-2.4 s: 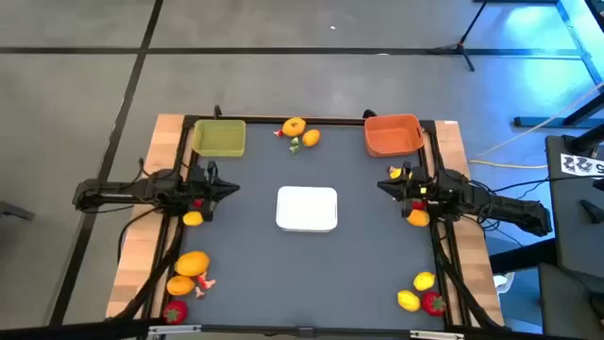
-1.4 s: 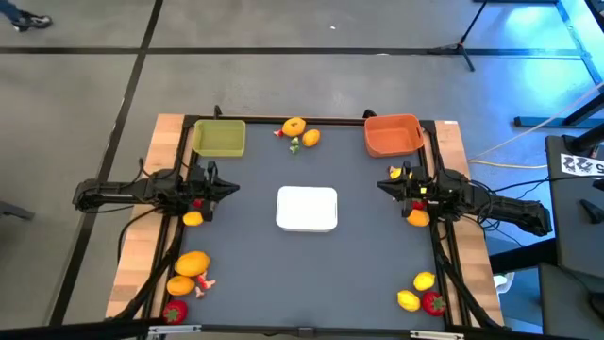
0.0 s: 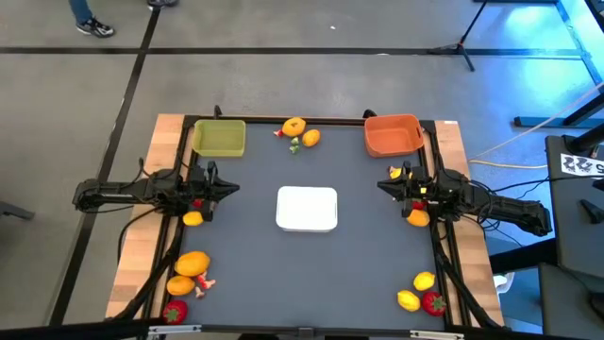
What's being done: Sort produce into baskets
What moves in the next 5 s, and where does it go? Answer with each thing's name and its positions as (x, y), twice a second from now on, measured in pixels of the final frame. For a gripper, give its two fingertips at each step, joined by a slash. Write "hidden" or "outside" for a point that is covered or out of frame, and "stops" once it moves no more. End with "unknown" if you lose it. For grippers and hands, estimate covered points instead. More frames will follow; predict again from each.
robot's left gripper: (238, 188)/(238, 189) (238, 188)/(238, 189) (238, 188)/(238, 189) (238, 188)/(238, 189) (238, 188)/(238, 189) (238, 185)/(238, 185) (233, 173)/(233, 174) stops
robot's right gripper: (377, 186)/(377, 184) (377, 185)/(377, 184) (377, 185)/(377, 184) (377, 185)/(377, 184) (377, 185)/(377, 184) (378, 183)/(378, 182) (383, 167)/(384, 166) (396, 155)/(397, 154) (391, 164)/(402, 154) (403, 176)/(416, 161) (401, 181)/(414, 166)

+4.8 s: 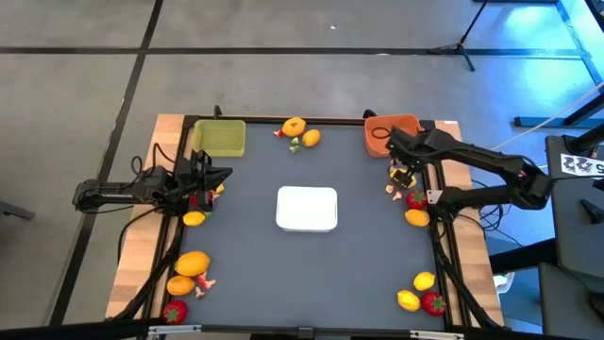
yellow lemon: (403, 178) (403, 178) (403, 177) (397, 161) (390, 137) (383, 131) (379, 136) stops
robot's right gripper: (403, 177)/(416, 162) (400, 185)/(411, 170) (402, 183)/(409, 174) (399, 172)/(406, 162) (388, 141)/(397, 132) (380, 137)/(390, 131) (374, 141)/(385, 133) (375, 139)/(389, 128) (372, 134)/(385, 123) (377, 170)/(386, 157) (388, 205)/(397, 191)

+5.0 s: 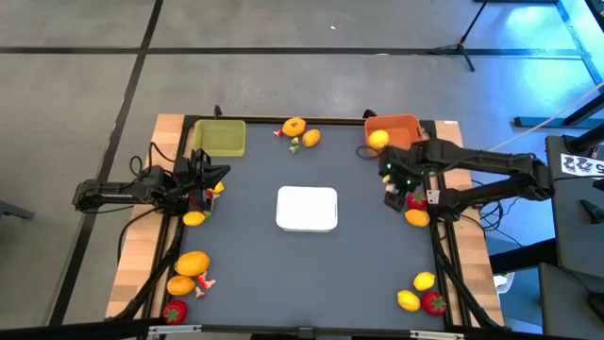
orange oval fruit: (417, 217) (417, 217) (417, 217) (417, 217) (417, 217) (417, 217) (414, 217) (406, 206) hidden hidden hidden
robot's right gripper: (388, 205)/(397, 191) (394, 218)/(402, 201) (403, 222)/(412, 206) (407, 223)/(417, 208) (413, 225)/(420, 210) (415, 225)/(419, 211) (415, 224)/(418, 213) (402, 215)/(406, 204) (398, 187)/(403, 176) (392, 161)/(400, 151) (392, 137)/(402, 130)

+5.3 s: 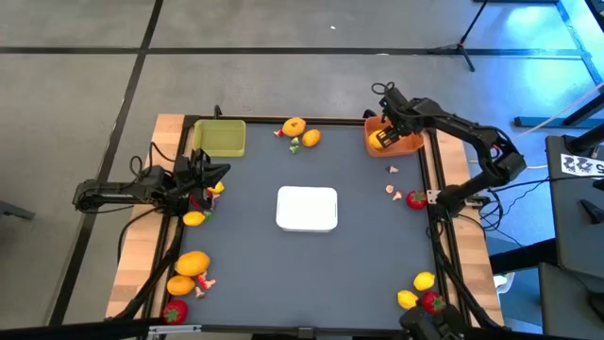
small brown and pink toy mushroom: (393, 169) (393, 169) (393, 169) (393, 169) hidden hidden hidden hidden hidden (355, 176) (339, 188)
robot's right gripper: (394, 134)/(404, 128) (393, 134)/(406, 126) (392, 146)/(405, 135) (385, 169)/(396, 158) (386, 173)/(397, 165) (389, 171)/(397, 166) (388, 172)/(393, 169) (390, 170)/(390, 170) (383, 171)/(383, 171) (349, 179)/(349, 178) (333, 197)/(333, 197)

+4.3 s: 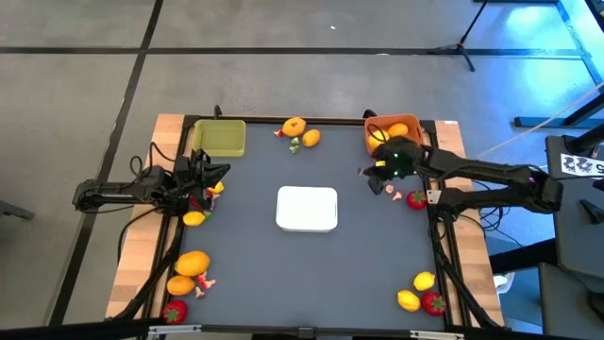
small brown and pink toy mushroom: (361, 172) (346, 183) (330, 194) (327, 202) (326, 213) (325, 223) stops
robot's right gripper: (362, 173)/(363, 173) (338, 190)/(338, 190) (330, 198)/(330, 198) (329, 197)/(329, 196) (335, 201)/(336, 193) (371, 196)/(374, 188) (389, 194)/(395, 187) (389, 191)/(396, 186) (389, 192)/(391, 191) (382, 188)/(382, 188) (364, 181)/(364, 181)

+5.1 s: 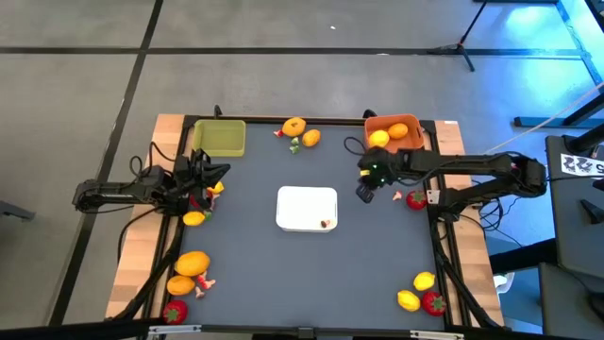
small red and pink toy mushroom: hidden hidden hidden hidden hidden (346, 190) (325, 200) stops
robot's right gripper: (358, 182)/(358, 182) (372, 182)/(375, 178) (375, 187)/(383, 179) (374, 185)/(378, 181) (373, 182)/(374, 182) (338, 192)/(339, 191) (324, 200)/(324, 198) (330, 205)/(333, 194) (371, 200)/(375, 189) (389, 196)/(396, 187) (394, 195)/(402, 188)

